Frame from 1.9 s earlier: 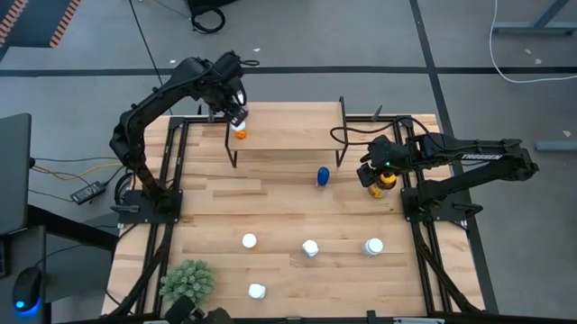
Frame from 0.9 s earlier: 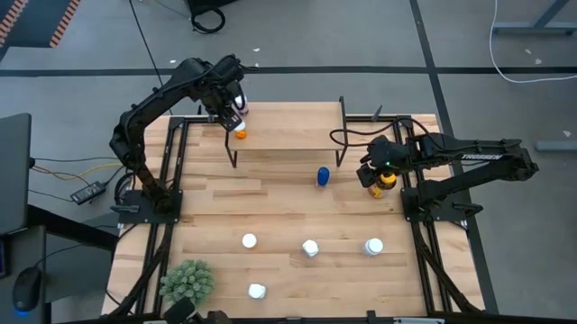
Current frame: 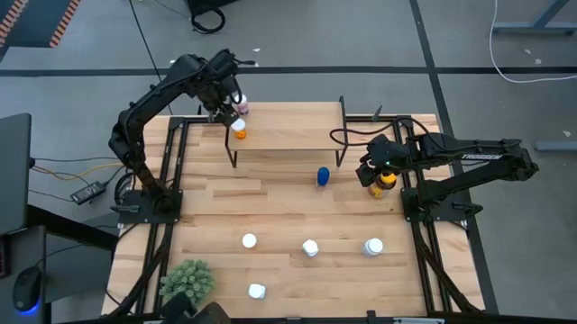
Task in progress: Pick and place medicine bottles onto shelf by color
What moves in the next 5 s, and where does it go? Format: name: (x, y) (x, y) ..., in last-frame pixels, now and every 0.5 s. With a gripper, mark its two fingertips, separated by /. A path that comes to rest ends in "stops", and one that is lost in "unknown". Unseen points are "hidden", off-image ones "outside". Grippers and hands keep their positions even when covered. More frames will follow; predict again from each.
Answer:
robot's left gripper: (217, 107)/(227, 118) (217, 108)/(227, 119) (220, 107)/(230, 119) (221, 111)/(230, 122) (223, 114)/(232, 125) (215, 112)/(224, 123) (237, 108)/(246, 117) (277, 134)/(284, 144) (264, 137)/(268, 148) (247, 134)/(248, 144) (260, 134)/(260, 144)
robot's right gripper: (356, 172)/(369, 164) (356, 171)/(369, 163) (355, 172)/(368, 164) (355, 172)/(368, 163) (355, 172)/(368, 163) (355, 171)/(368, 163) (351, 170)/(364, 164) (336, 185)/(349, 179) (325, 189)/(340, 188) (316, 184)/(330, 186) (316, 178)/(331, 181)

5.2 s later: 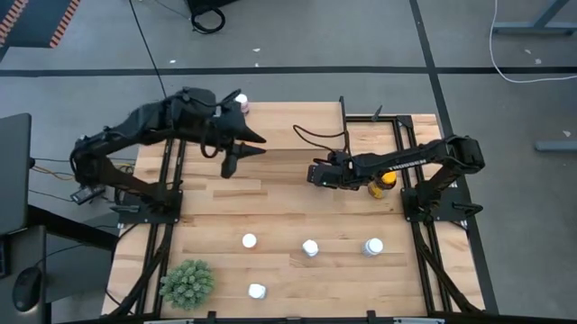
bottle with blue cap: hidden hidden hidden hidden (313, 189) (304, 172) (311, 131) (327, 101) stops
robot's left gripper: (267, 142)/(267, 151) (259, 143)/(259, 151) (258, 143)/(258, 151) (256, 146)/(257, 154) (256, 147)/(257, 154) (250, 145)/(250, 152) (246, 135)/(247, 142) (245, 133)/(246, 140) (245, 125)/(247, 131) stops
robot's right gripper: (316, 176)/(332, 179) (317, 177)/(333, 180) (318, 180)/(333, 183) (319, 178)/(332, 180) (318, 183)/(328, 184) (293, 180)/(303, 177) (308, 135)/(319, 130) (328, 104)/(339, 99) stops

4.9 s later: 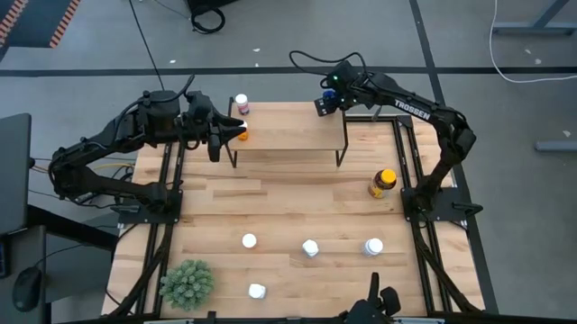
robot's left gripper: (244, 122)/(246, 128) (244, 122)/(246, 129) (244, 123)/(247, 129) (241, 137)/(243, 145) (238, 173)/(236, 184) (248, 211)/(242, 229) (251, 232)/(242, 250) (255, 230)/(247, 248) (244, 233)/(235, 250) (251, 235)/(243, 254) (257, 234)/(251, 253)
robot's right gripper: (325, 106)/(336, 103) (325, 106)/(337, 102) (323, 99)/(336, 95) (313, 136)/(326, 131) (306, 195)/(319, 187) (316, 240)/(326, 228) (337, 270)/(346, 256) (337, 269)/(346, 255) (337, 267)/(347, 253) (335, 261)/(345, 248) (334, 261)/(344, 248)

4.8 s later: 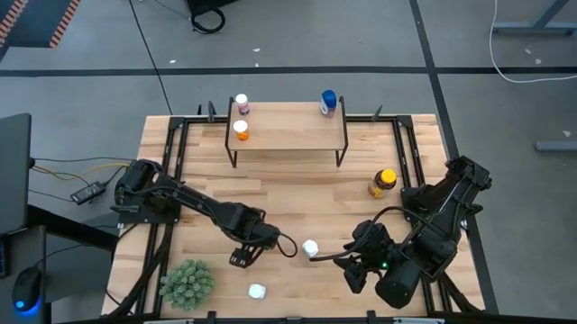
robot's left gripper: (257, 234)/(251, 253) (258, 234)/(251, 253) (255, 238)/(251, 257) (255, 238)/(253, 253) (261, 223)/(258, 238) (274, 163)/(272, 178) (276, 121)/(278, 134) (267, 105)/(271, 117) stops
robot's right gripper: (334, 261)/(344, 248) (334, 261)/(344, 248) (334, 261)/(344, 248) (334, 261)/(344, 248) (335, 260)/(345, 247) (333, 257)/(343, 244) (321, 226)/(333, 215) (308, 193)/(323, 186) (300, 183)/(314, 177) stops

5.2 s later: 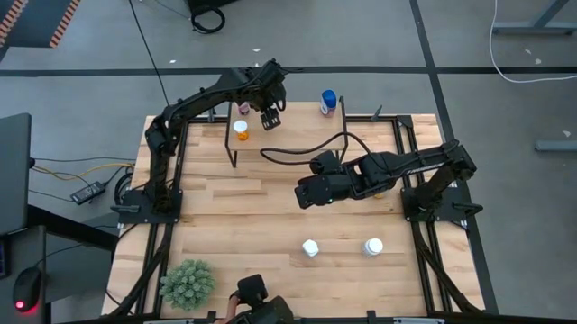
robot's left gripper: (269, 102)/(274, 114) (268, 101)/(274, 115) (266, 97)/(273, 113) (265, 93)/(272, 109) (265, 92)/(273, 108) (274, 112)/(282, 127) (281, 145)/(286, 158) (263, 191)/(269, 207) (265, 228)/(268, 242) (282, 248)/(279, 259) (301, 242)/(292, 254)
robot's right gripper: (301, 187)/(314, 180) (301, 189)/(315, 182) (301, 189)/(315, 182) (301, 189)/(315, 182) (301, 192)/(315, 184) (308, 205)/(322, 198) (326, 245)/(339, 237) (328, 266)/(339, 257) (330, 272)/(339, 259) (338, 282)/(348, 272) (341, 285)/(352, 279)

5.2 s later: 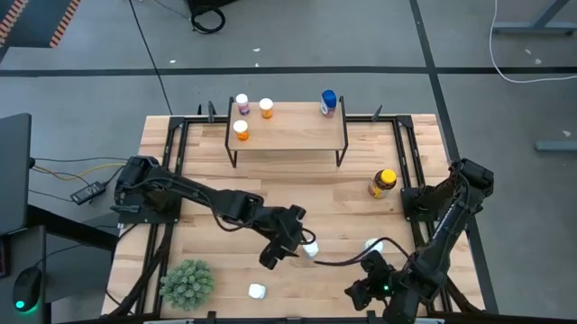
small white square bottle: (310, 248) (310, 248) (310, 248) (310, 248) (310, 248) (310, 248) (309, 244) (302, 222) (287, 176) (272, 140) (266, 126)
robot's left gripper: (308, 240)/(300, 254) (312, 232)/(307, 249) (314, 241)/(307, 259) (315, 236)/(309, 257) (316, 238)/(310, 258) (316, 239)/(311, 257) (315, 241)/(312, 254) (302, 212)/(306, 223) (280, 150)/(289, 158) (270, 136)/(278, 143) (262, 120)/(271, 127)
robot's right gripper: (345, 291)/(357, 285) (348, 297)/(358, 287) (354, 297)/(363, 287) (353, 298)/(361, 289) (355, 301)/(364, 291) (355, 301)/(364, 291) (355, 301)/(364, 291) (356, 299)/(364, 288) (348, 283)/(357, 273) (334, 267)/(345, 258) (330, 261)/(341, 252)

